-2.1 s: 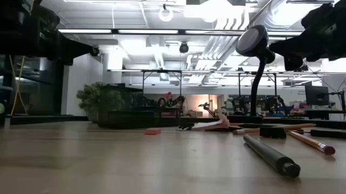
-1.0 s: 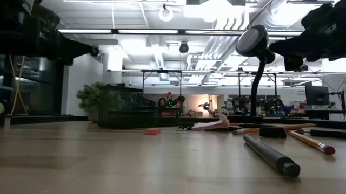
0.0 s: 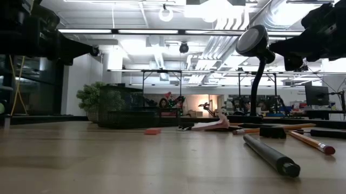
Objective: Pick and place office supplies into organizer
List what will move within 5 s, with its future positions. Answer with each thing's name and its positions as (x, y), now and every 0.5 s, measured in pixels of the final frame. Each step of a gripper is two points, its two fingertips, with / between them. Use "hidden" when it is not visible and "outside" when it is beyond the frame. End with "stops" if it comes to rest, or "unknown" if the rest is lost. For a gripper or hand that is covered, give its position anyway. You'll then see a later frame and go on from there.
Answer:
robot's left gripper: (93, 49)/(93, 49) (94, 50)/(94, 50) (94, 44)/(94, 44) (89, 17)/(89, 17) outside outside (111, 12)/(111, 12) (112, 15)/(112, 15) (112, 15)/(112, 15) (109, 22)/(109, 22) (109, 22)/(109, 22)
robot's right gripper: (269, 49)/(269, 50) (269, 50)/(269, 50) (269, 45)/(268, 46) (270, 14)/(270, 15) outside (248, 20)/(249, 22) (245, 41)/(244, 45) (233, 78)/(240, 85) (198, 80)/(211, 89) (175, 70)/(188, 82) (201, 97)/(224, 103)

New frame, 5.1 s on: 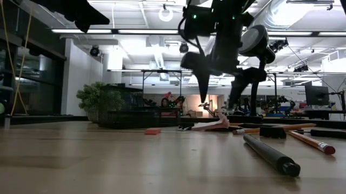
pink sticky note pad: (212, 124) (212, 124) (214, 125) (215, 126) (208, 118) (192, 98) (175, 87) (165, 91) (163, 99) (161, 101) (159, 103)
robot's left gripper: (109, 22)/(109, 22) (109, 22)/(109, 22) (108, 24)/(108, 24) (108, 24)/(108, 24) (105, 29)/(105, 29) stops
robot's right gripper: (203, 104)/(228, 110) (214, 115)/(240, 116) (216, 125)/(240, 124) (222, 125)/(230, 125) (222, 121)/(223, 121) (203, 96)/(203, 96) (181, 75)/(181, 75) (171, 86)/(171, 86) (167, 94)/(168, 95) (166, 93)/(167, 93) (164, 98)/(164, 98)

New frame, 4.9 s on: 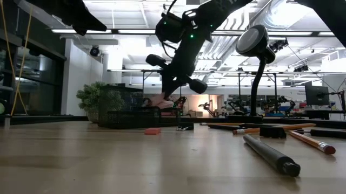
pink sticky note pad: (158, 102) (159, 103) (159, 103) (161, 105) (160, 106) (159, 110) (160, 117) stops
robot's right gripper: (163, 97)/(164, 98) (163, 98)/(164, 99) (161, 97)/(165, 100) (159, 96)/(167, 101) (154, 93)/(166, 101) (152, 94)/(165, 102) (152, 94)/(165, 102) (152, 94)/(165, 102) (153, 93)/(166, 101) (155, 91)/(167, 100) (171, 62)/(181, 72)

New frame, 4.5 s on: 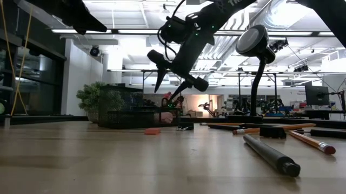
robot's right gripper: (155, 91)/(167, 100) (171, 62)/(181, 72) (270, 64)/(272, 65) (341, 44)/(331, 48) (345, 63)/(333, 72) (321, 101)/(298, 103) (302, 122)/(288, 122) (310, 128)/(295, 127) (302, 128)/(291, 127) (301, 128)/(289, 127) (305, 128)/(293, 128)

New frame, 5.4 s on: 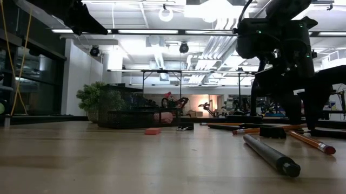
orange pencil: (275, 128) (277, 129) (268, 119) (196, 56) (153, 46) (120, 36) (111, 24) (110, 22) (110, 22) (109, 24) (109, 26)
robot's left gripper: (108, 33)/(108, 33) (107, 33)/(107, 33) (107, 33)/(107, 33) (107, 33)/(107, 33) (106, 28)/(106, 28) (96, 13)/(96, 13) (98, 10)/(98, 10) (109, 14)/(110, 9) (113, 9)/(115, 3) (114, 6)/(114, 6) (114, 7)/(114, 7)
robot's right gripper: (311, 131)/(299, 130) (304, 131)/(303, 130) (295, 122)/(294, 122) (215, 71)/(215, 71) (149, 49)/(150, 49) (116, 47)/(117, 47) (110, 36)/(111, 36) (110, 33)/(110, 33) (109, 33)/(109, 33) (109, 33)/(109, 33) (108, 30)/(111, 35)

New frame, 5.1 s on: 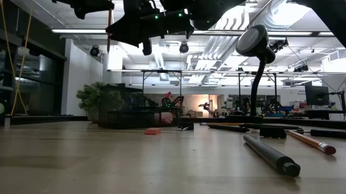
orange pencil: (109, 26) (110, 29) (117, 45) (124, 61) (127, 77) (129, 93) (129, 96) stops
robot's left gripper: (114, 7)/(114, 7) (114, 10)/(114, 10) (120, 34)/(120, 34) (131, 47)/(132, 47) (132, 64)/(132, 63) (132, 60)/(134, 57) (131, 35)/(130, 31) (131, 32)/(130, 29) (131, 32)/(129, 28) (131, 35)/(131, 30) (131, 37)/(131, 32)
robot's right gripper: (107, 29)/(111, 35) (140, 36)/(145, 40) (157, 36)/(162, 40) (157, 36)/(162, 39) (157, 36)/(161, 39) (161, 37)/(165, 40) (204, 40)/(206, 44) (231, 39)/(231, 44) (274, 78)/(271, 82) (280, 108)/(269, 108) (279, 121)/(268, 121)

